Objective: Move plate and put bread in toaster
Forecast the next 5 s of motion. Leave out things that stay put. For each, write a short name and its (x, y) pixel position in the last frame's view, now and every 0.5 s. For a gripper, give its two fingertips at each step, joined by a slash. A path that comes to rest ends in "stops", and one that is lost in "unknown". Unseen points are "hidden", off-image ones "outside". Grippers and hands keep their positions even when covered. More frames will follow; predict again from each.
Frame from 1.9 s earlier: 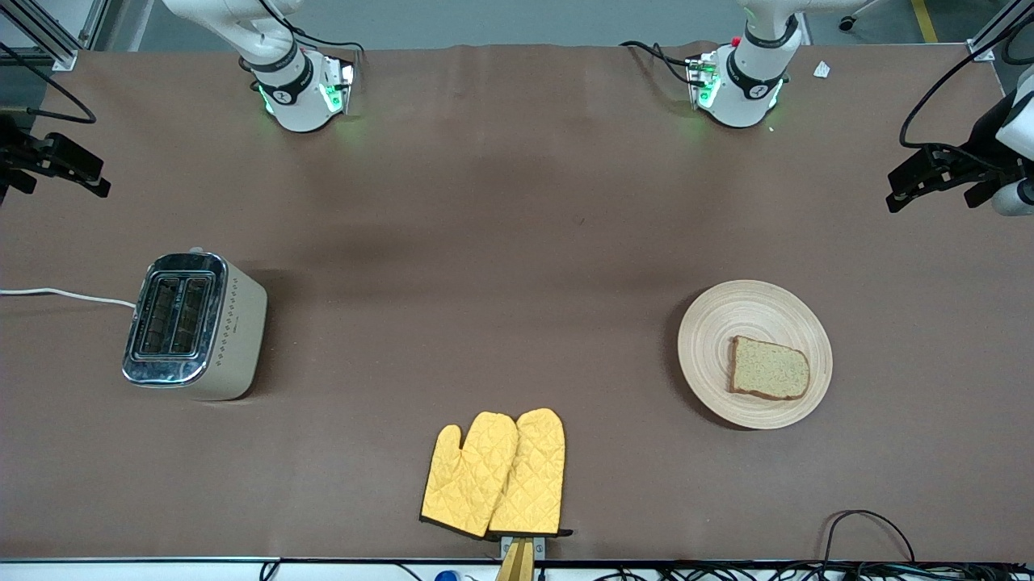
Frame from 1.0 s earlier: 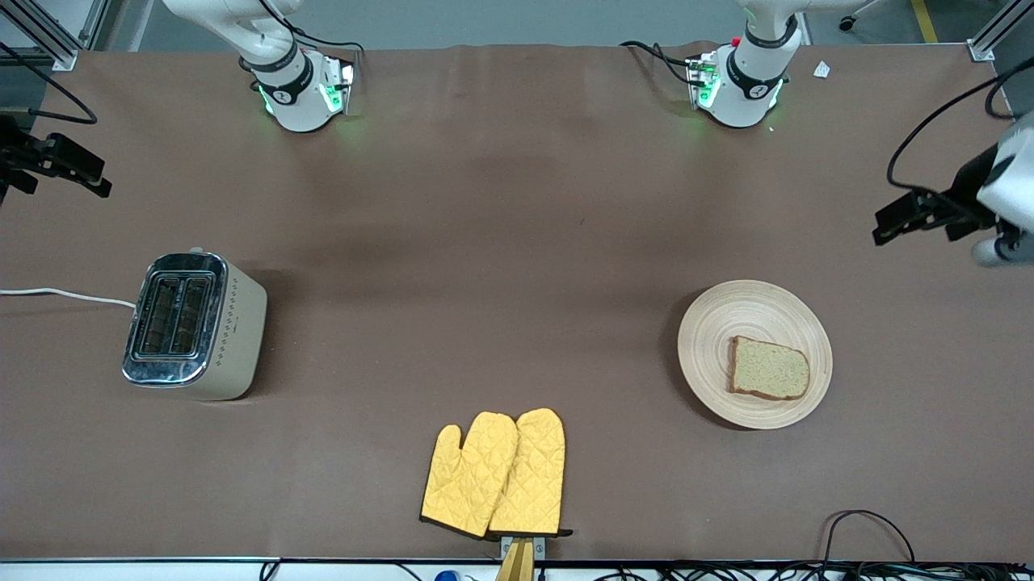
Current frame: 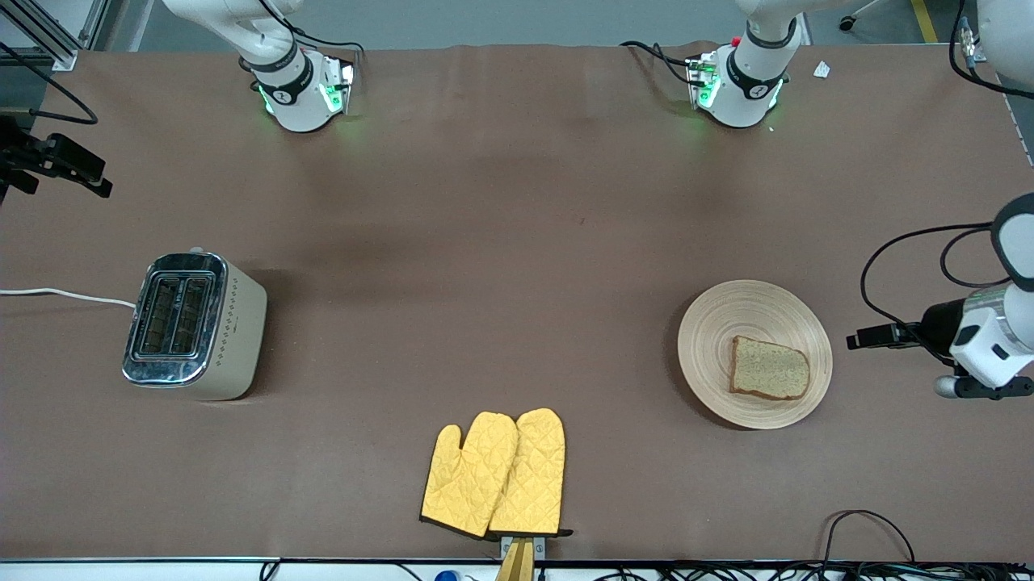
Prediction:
round wooden plate: (755, 353) (755, 353) (755, 353) (755, 354) (751, 355) (715, 354) (611, 338) (513, 329) (466, 329) stops
slice of bread: (769, 368) (769, 368) (769, 368) (769, 368) (766, 370) (729, 370) (623, 356) (522, 347) (475, 345) stops
robot's left gripper: (850, 344)/(894, 343) (853, 356)/(872, 352) (836, 357)/(844, 353) (822, 352)/(825, 351) (818, 349)/(819, 349) (796, 347)/(796, 348) (693, 340)/(694, 341) (575, 332)/(577, 333) (525, 329)/(528, 330) (533, 346)/(547, 351) (589, 386)/(620, 385)
robot's right gripper: (38, 186)/(107, 190) (39, 186)/(107, 190) (39, 186)/(107, 190) (39, 186)/(107, 190) (39, 186)/(107, 190) (39, 186)/(107, 190) (38, 185)/(107, 190) (38, 185)/(107, 190) (38, 185)/(107, 190) (40, 186)/(108, 190) (140, 242)/(198, 247)

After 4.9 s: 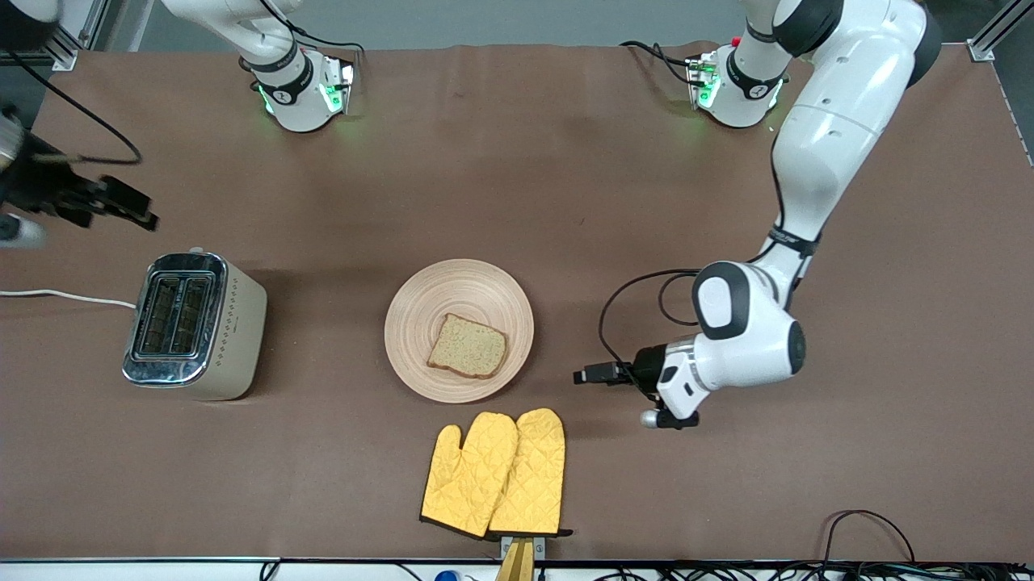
slice of bread: (469, 345) (469, 345) (469, 345) (469, 345) (469, 345) (469, 345) (456, 341) (381, 323) (274, 298) (176, 281) (151, 302)
robot's left gripper: (576, 379)/(606, 380) (615, 392)/(653, 385) (701, 383)/(753, 378) (824, 315)/(892, 304) (865, 245)/(939, 237) (869, 212)/(942, 206) (873, 208)/(946, 202) (868, 207)/(940, 202) stops
robot's right gripper: (100, 223)/(160, 227) (283, 301)/(334, 312) (383, 338)/(424, 351) (408, 343)/(434, 353) (424, 341)/(447, 350) (439, 345)/(447, 348) (435, 340)/(439, 341) (373, 325)/(377, 326) (250, 312)/(255, 312) (162, 303)/(168, 303) (124, 316)/(128, 316)

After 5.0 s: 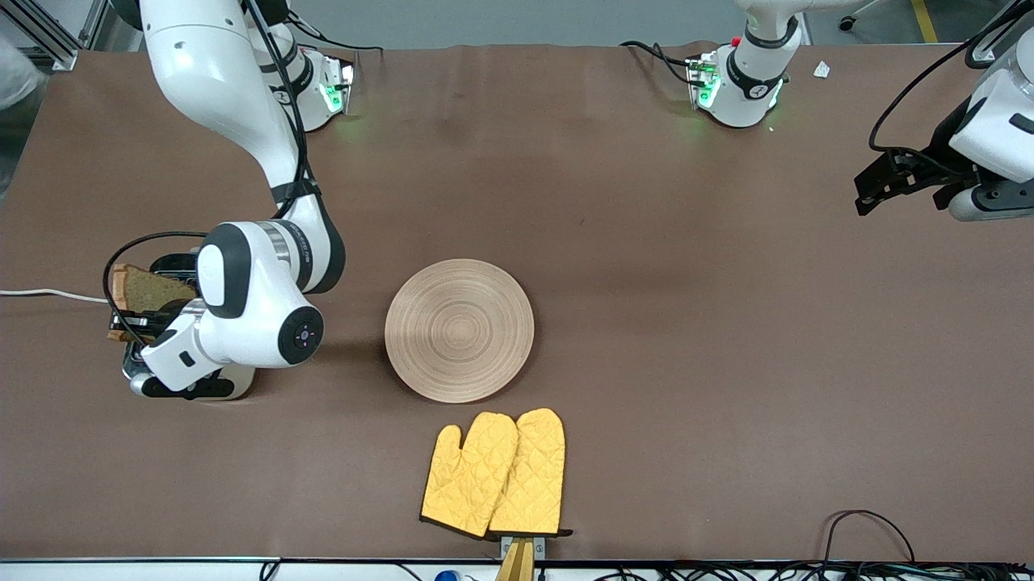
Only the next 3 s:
slice of bread: (150, 303) (144, 308) (168, 313) (184, 317) stops
robot's right gripper: (124, 316)/(128, 317) (117, 320)/(121, 321) (135, 319)/(144, 321) (153, 311)/(199, 322) (110, 288)/(174, 296) (75, 259)/(136, 261) (41, 226)/(105, 227)

